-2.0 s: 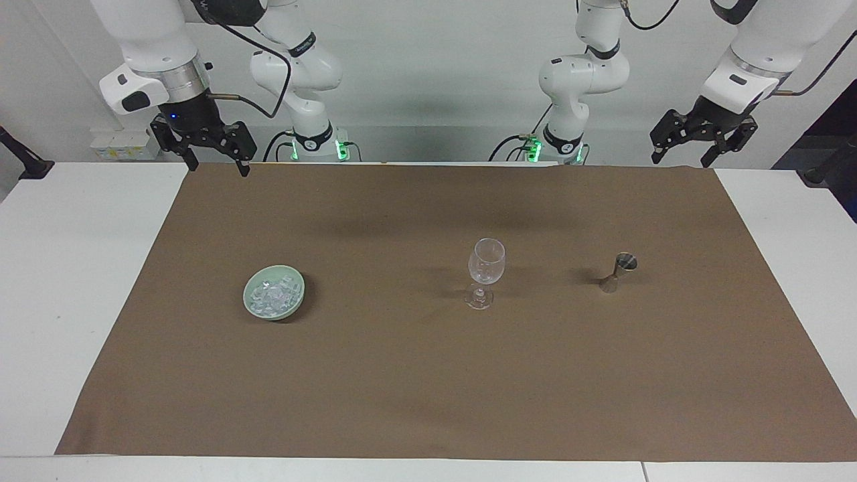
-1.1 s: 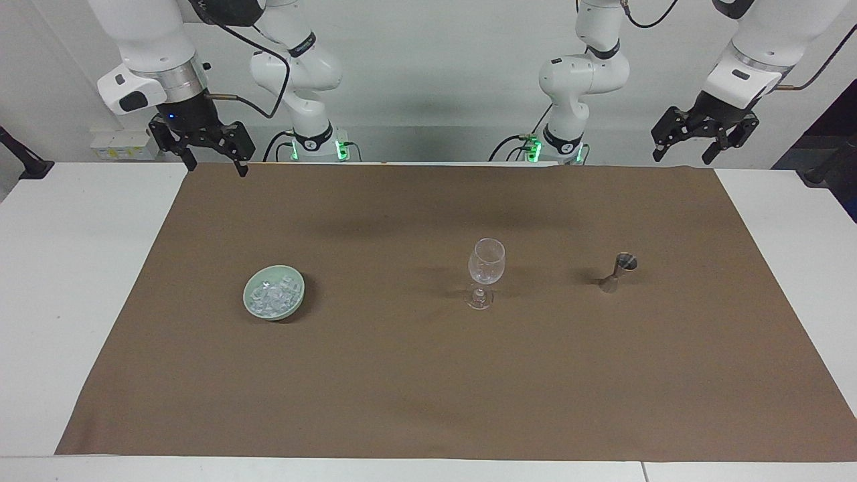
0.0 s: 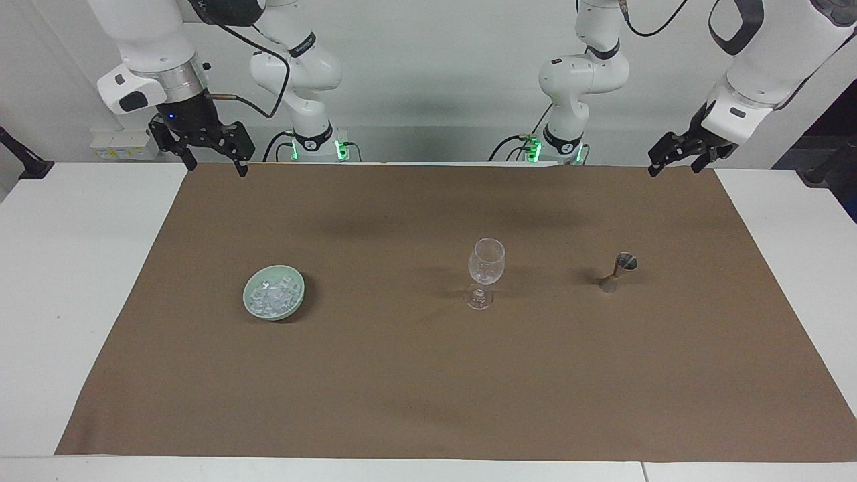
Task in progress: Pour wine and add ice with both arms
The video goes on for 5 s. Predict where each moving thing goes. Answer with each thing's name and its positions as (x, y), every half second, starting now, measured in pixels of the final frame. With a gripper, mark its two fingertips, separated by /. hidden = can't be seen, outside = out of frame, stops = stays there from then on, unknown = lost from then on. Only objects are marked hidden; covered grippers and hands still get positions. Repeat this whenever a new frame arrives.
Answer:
robot's left gripper: (654, 173)/(693, 169) (664, 206)/(683, 188) (678, 235)/(679, 208) (685, 265)/(672, 233) (685, 284)/(666, 252) (660, 296)/(641, 265) (641, 296)/(624, 267) (630, 299)/(612, 269) (627, 296)/(610, 267) (622, 292)/(609, 270) (618, 286)/(611, 275)

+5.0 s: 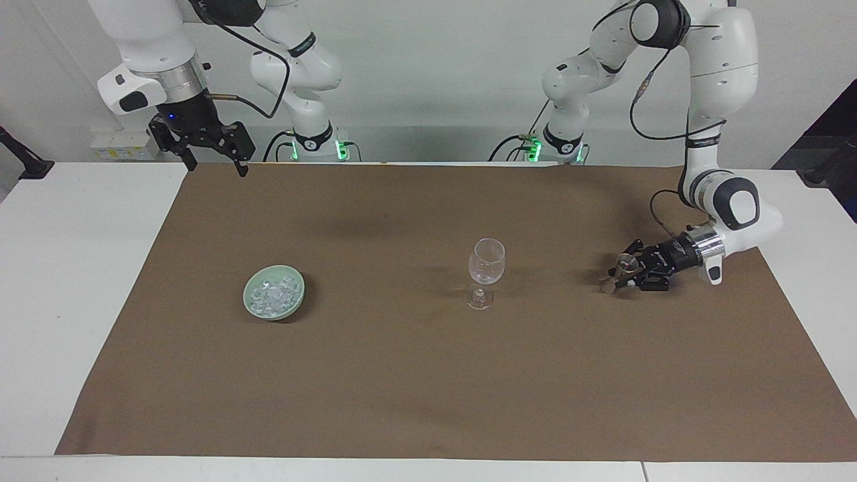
metal jigger: (617, 273) (619, 274) (621, 272) (629, 264) (624, 251) (612, 242) (583, 240) (545, 244) (528, 244) (521, 244) (513, 242)
robot's left gripper: (618, 286)/(611, 275) (617, 284)/(612, 277) (619, 281)/(614, 274) (626, 273)/(621, 266) (622, 262)/(618, 254) (612, 253)/(608, 244) (579, 254)/(574, 245) (544, 256)/(540, 247) (523, 257)/(519, 248) (521, 257)/(518, 248) (513, 254)/(511, 246)

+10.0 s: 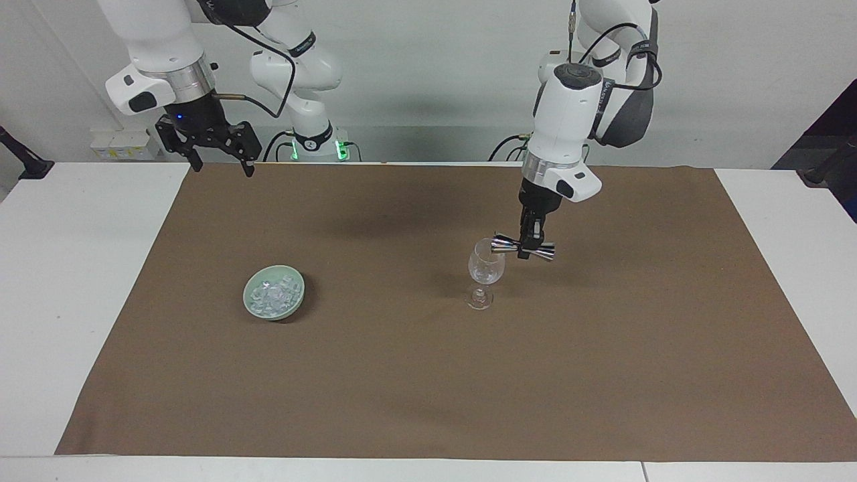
metal jigger: (522, 248) (520, 246) (520, 248) (520, 248) (520, 247) (520, 247) (520, 246) (527, 246) (566, 251) (602, 267) (616, 272)
robot's left gripper: (523, 258)/(523, 251) (520, 257)/(519, 251) (520, 258)/(520, 251) (519, 258)/(519, 251) (519, 258)/(519, 251) (519, 258)/(519, 251) (517, 256)/(516, 250) (523, 257)/(520, 250) (570, 262)/(566, 254) (602, 281)/(597, 272) (614, 283)/(608, 275)
robot's right gripper: (201, 168)/(249, 173) (205, 169)/(253, 173) (206, 169)/(253, 173) (207, 169)/(255, 173) (204, 170)/(252, 174) (202, 172)/(250, 176) (201, 173)/(249, 177) (200, 173)/(248, 177) (200, 173)/(247, 177) (196, 179)/(245, 182) (207, 189)/(254, 193)

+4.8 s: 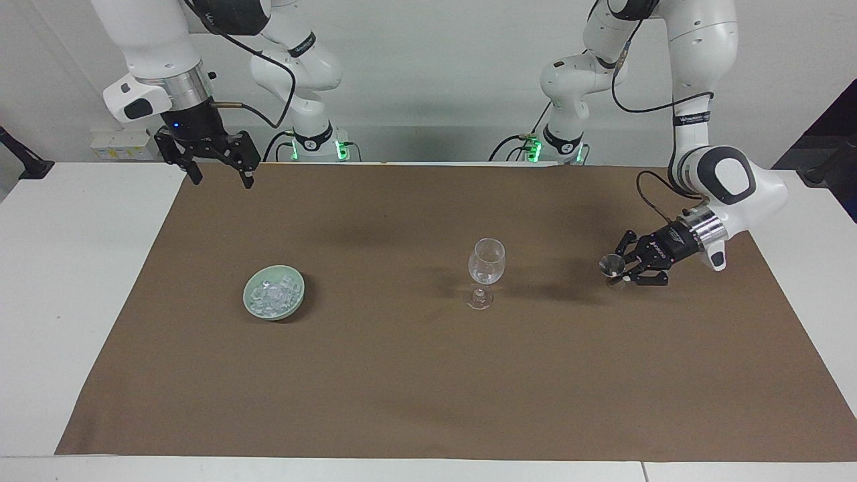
clear ice cube: (273, 293) (273, 293) (273, 293) (273, 293) (273, 293) (273, 293) (273, 293) (272, 292) (263, 279) (259, 262) (302, 253)
robot's left gripper: (612, 283)/(606, 275) (617, 282)/(610, 274) (617, 283)/(611, 277) (620, 288)/(613, 282) (614, 292)/(606, 285) (609, 292)/(602, 286) (615, 296)/(599, 282) (626, 299)/(598, 275) (647, 289)/(618, 264) (682, 277)/(656, 253) (701, 267)/(690, 243)
robot's right gripper: (200, 181)/(248, 185) (221, 224)/(265, 228) (240, 268)/(280, 271) (252, 286)/(288, 289) (258, 293)/(289, 295) (262, 294)/(291, 296) (271, 296)/(282, 297) (269, 296)/(280, 297) (260, 282)/(271, 283) (255, 264)/(268, 265) (296, 256)/(309, 257)

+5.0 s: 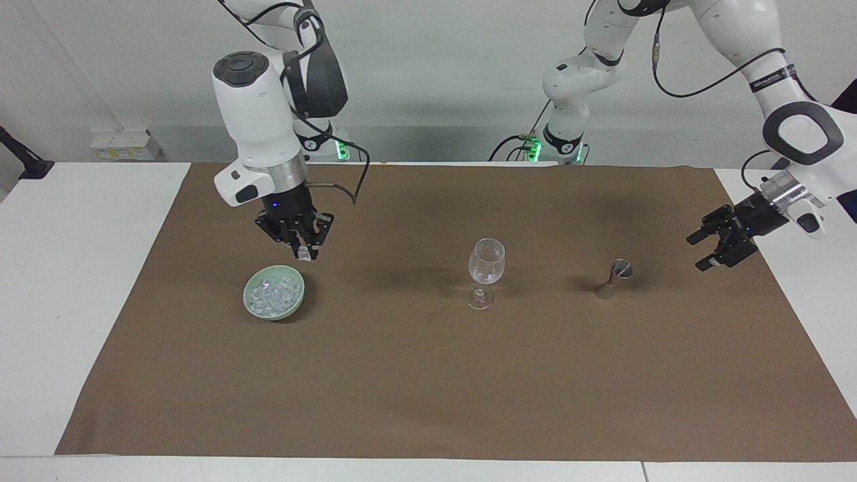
clear ice cube: (304, 253) (380, 234) (438, 215) (472, 211) (488, 215) (492, 233) (493, 241) (491, 242) (485, 271) stops
robot's left gripper: (701, 267)/(690, 243) (683, 249)/(707, 238) (655, 233)/(693, 228) (648, 203)/(690, 201) (652, 183)/(696, 181) (654, 174)/(698, 172) (651, 164)/(694, 162) stops
robot's right gripper: (298, 256)/(311, 257) (378, 239)/(391, 240) (437, 217)/(450, 218) (469, 209)/(482, 209) (487, 217)/(500, 217) (490, 234)/(502, 234) (489, 244)/(501, 244) (486, 244)/(504, 245) (482, 244)/(505, 245) (465, 237)/(497, 238) (395, 205)/(441, 206)

